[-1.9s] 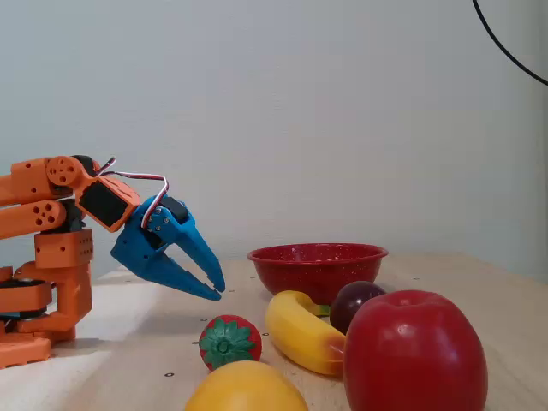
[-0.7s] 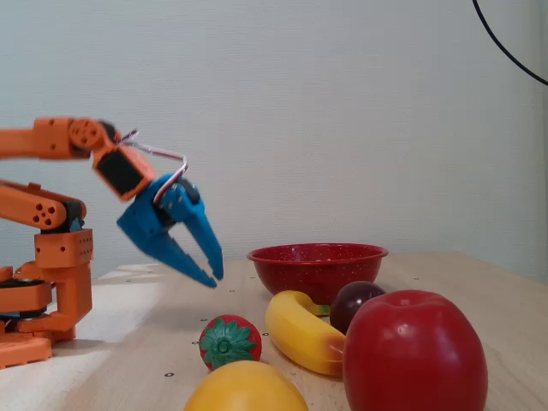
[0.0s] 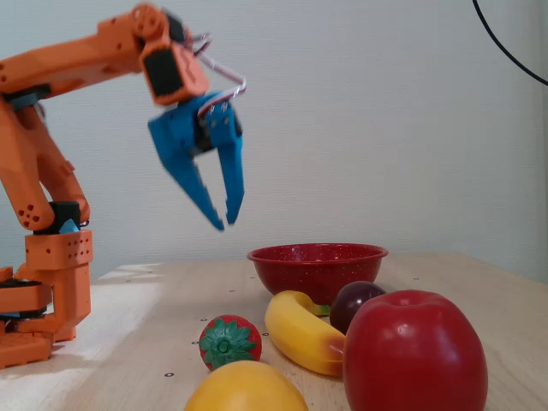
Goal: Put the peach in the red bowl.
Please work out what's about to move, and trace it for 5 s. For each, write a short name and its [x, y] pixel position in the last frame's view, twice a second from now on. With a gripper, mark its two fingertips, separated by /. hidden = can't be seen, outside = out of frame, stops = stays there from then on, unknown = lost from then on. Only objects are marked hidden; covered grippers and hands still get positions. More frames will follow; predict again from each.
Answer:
blue gripper: [222, 229]/[231, 223] [223, 218]/[271, 208] [139, 298]/[293, 224] [80, 372]/[309, 275] [82, 409]/[326, 345] [120, 409]/[362, 358] [151, 409]/[393, 370] [155, 409]/[398, 375] [157, 409]/[397, 382] [161, 409]/[380, 394] [166, 409]/[352, 408]

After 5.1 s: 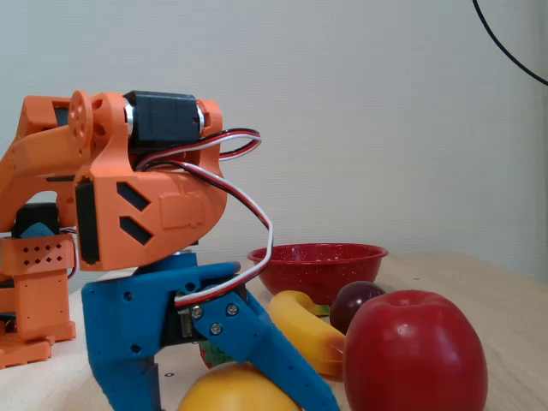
yellow-orange peach: [240, 409] [246, 333] [253, 254] [301, 122] [332, 86] [291, 143] [294, 213] [307, 261] [313, 266] [327, 270] [336, 269]
blue gripper: [167, 409]/[347, 409] [183, 361]/[347, 328] [200, 311]/[348, 245] [272, 188]/[379, 89] [328, 131]/[372, 54] [287, 176]/[318, 125] [280, 240]/[321, 206] [280, 240]/[322, 204] [289, 219]/[321, 190] [283, 175]/[289, 167] [237, 218]/[242, 208]

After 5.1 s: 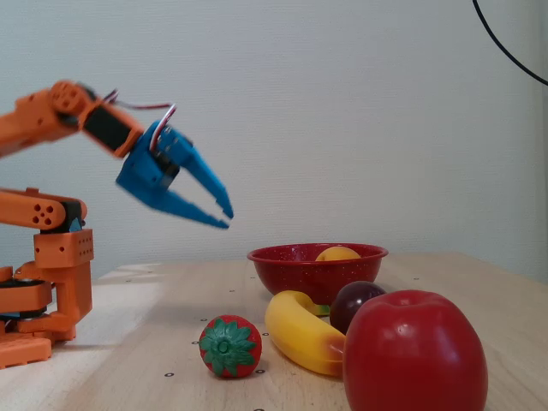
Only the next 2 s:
blue gripper: [228, 227]/[232, 217] [237, 258]/[240, 248] [229, 285]/[233, 276] [218, 300]/[223, 291] [218, 300]/[223, 291]

